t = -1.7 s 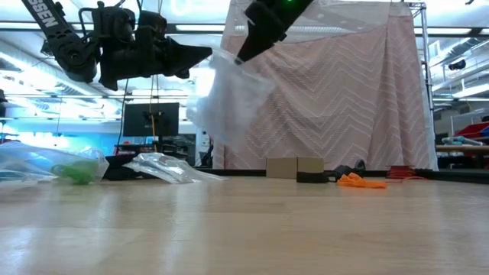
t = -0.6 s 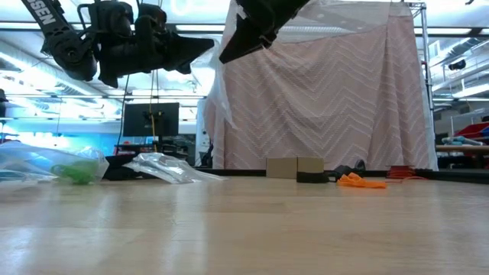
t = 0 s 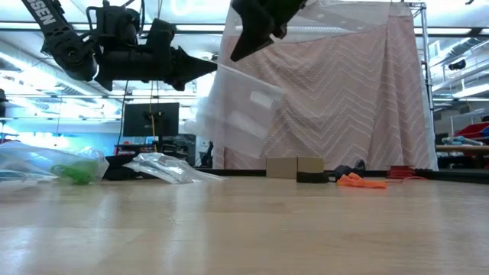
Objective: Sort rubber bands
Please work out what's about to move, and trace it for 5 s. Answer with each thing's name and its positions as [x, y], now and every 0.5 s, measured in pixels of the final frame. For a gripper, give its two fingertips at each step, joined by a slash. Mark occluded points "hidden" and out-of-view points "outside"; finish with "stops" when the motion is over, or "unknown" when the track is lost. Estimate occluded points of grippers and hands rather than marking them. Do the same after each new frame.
clear plastic zip bag: [236, 108] [236, 105] [236, 102] [235, 99] [235, 99] [235, 99] [234, 99] [229, 98] [213, 91] [207, 87] [210, 83]
robot's left gripper: [217, 67]/[217, 67] [217, 64]/[217, 64] [212, 59]/[212, 59] [210, 56]/[210, 56] [210, 56]/[210, 56] [210, 56]/[210, 56] [210, 56]/[210, 56] [210, 55]/[210, 55] [210, 46]/[210, 46] stops
robot's right gripper: [233, 59]/[233, 59] [248, 61]/[248, 61] [246, 50]/[246, 50] [239, 49]/[239, 49] [239, 54]/[239, 54] [236, 55]/[236, 55] [237, 51]/[237, 51] [236, 57]/[236, 57] [229, 69]/[229, 69] [219, 63]/[219, 63] [218, 63]/[218, 63]

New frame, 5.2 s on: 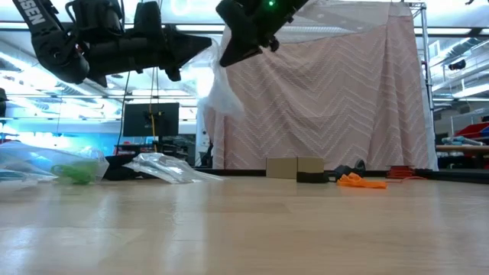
clear plastic zip bag: [213, 79] [200, 79] [200, 76] [203, 85] [216, 94] [223, 93] [231, 92] [224, 91] [214, 88] [213, 95] [227, 100]
robot's left gripper: [211, 41]/[211, 41] [211, 37]/[211, 37] [213, 50]/[213, 50] [211, 39]/[211, 38] [213, 56]/[213, 55] [214, 70]/[213, 69] [210, 46]/[210, 46] [209, 42]/[209, 42] [209, 38]/[209, 38] [210, 42]/[210, 42] [211, 43]/[211, 43]
robot's right gripper: [222, 65]/[222, 65] [224, 60]/[224, 60] [213, 56]/[213, 56] [224, 81]/[224, 81] [232, 83]/[232, 83] [248, 62]/[248, 62] [252, 21]/[252, 22] [244, 36]/[244, 38] [240, 42]/[240, 44] [234, 52]/[234, 54] [237, 54]/[237, 56]

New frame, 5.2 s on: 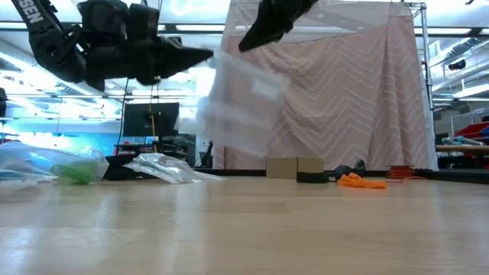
clear plastic zip bag: [233, 102] [239, 101] [243, 92] [237, 93] [231, 94] [225, 95] [231, 96] [236, 99] [241, 107] [245, 116] [242, 116]
robot's left gripper: [212, 53]/[212, 53] [218, 51]/[218, 51] [222, 47]/[222, 47] [222, 46]/[222, 47] [222, 45]/[222, 45] [221, 41]/[221, 41] [222, 51]/[222, 52] [217, 75]/[218, 81] [214, 56]/[218, 59] [226, 39]/[226, 39] [237, 56]/[237, 56]
robot's right gripper: [240, 47]/[240, 49] [239, 34]/[239, 36] [244, 38]/[243, 40] [243, 44]/[243, 46] [242, 59]/[241, 61] [234, 71]/[234, 73] [234, 90]/[234, 90] [240, 90]/[240, 90] [252, 100]/[252, 100] [244, 94]/[244, 94] [242, 92]/[242, 92]

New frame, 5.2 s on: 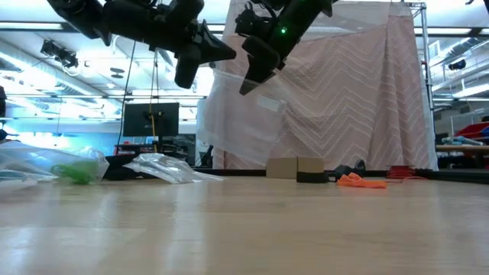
clear plastic zip bag: [241, 116] [240, 118] [242, 119] [244, 121] [246, 130] [242, 130] [241, 130] [242, 127] [244, 124] [246, 129] [242, 131]
robot's left gripper: [236, 55]/[236, 55] [234, 64]/[234, 64] [243, 79]/[243, 79] [234, 97]/[234, 97] [236, 81]/[236, 81] [243, 80]/[243, 80] [241, 96]/[241, 96] [239, 101]/[239, 101] [227, 110]/[227, 110] [227, 123]/[227, 123] [217, 129]/[217, 129]
robot's right gripper: [241, 92]/[242, 92] [240, 92]/[240, 92] [240, 94]/[240, 94] [243, 96]/[243, 96] [244, 103]/[244, 103] [241, 103]/[241, 103] [239, 101]/[239, 101] [237, 99]/[237, 99] [234, 96]/[234, 96] [237, 96]/[237, 96] [238, 96]/[238, 96]

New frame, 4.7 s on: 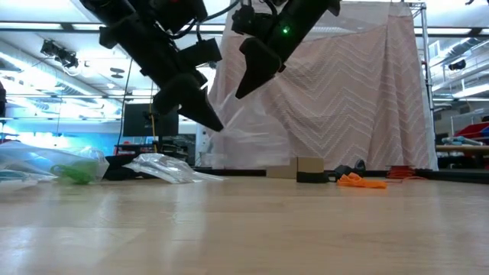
clear plastic zip bag: [247, 133] [238, 130] [243, 132] [240, 130] [235, 128] [239, 129] [245, 128] [252, 127] [244, 132] [241, 128] [245, 118]
robot's left gripper: [220, 131]/[220, 131] [214, 119]/[214, 119] [225, 53]/[225, 53] [226, 74]/[226, 74] [229, 79]/[229, 79] [226, 104]/[226, 104] [229, 94]/[229, 94] [228, 114]/[228, 114] [215, 141]/[215, 141] [216, 119]/[216, 119] [227, 82]/[227, 82]
robot's right gripper: [238, 96]/[238, 96] [242, 98]/[242, 98] [244, 103]/[244, 103] [241, 100]/[241, 100] [236, 97]/[236, 97] [235, 95]/[235, 95] [231, 94]/[231, 94] [229, 90]/[229, 90] [231, 91]/[231, 91] [235, 95]/[235, 95] [239, 98]/[239, 98]

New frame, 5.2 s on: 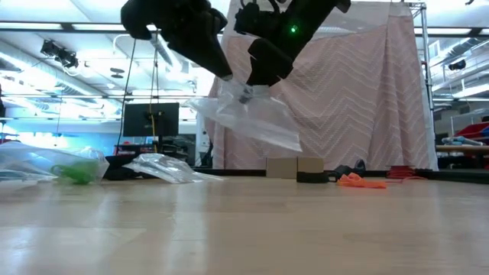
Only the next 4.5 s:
clear plastic zip bag: [247, 115] [241, 136] [238, 133] [233, 132] [237, 133] [242, 132] [240, 133] [236, 136] [228, 143] [220, 162]
robot's left gripper: [228, 77]/[228, 77] [228, 74]/[228, 74] [239, 52]/[239, 52] [239, 75]/[239, 75] [240, 102]/[240, 102] [237, 109]/[237, 109] [221, 134]/[221, 134] [211, 138]/[210, 138] [216, 126]/[216, 126] [212, 129]/[212, 129]
robot's right gripper: [243, 101]/[243, 101] [247, 104]/[247, 104] [245, 103]/[245, 103] [240, 99]/[240, 99] [238, 96]/[238, 96] [236, 94]/[236, 94] [231, 90]/[231, 90] [235, 95]/[235, 95] [233, 95]/[233, 95] [239, 71]/[241, 71]

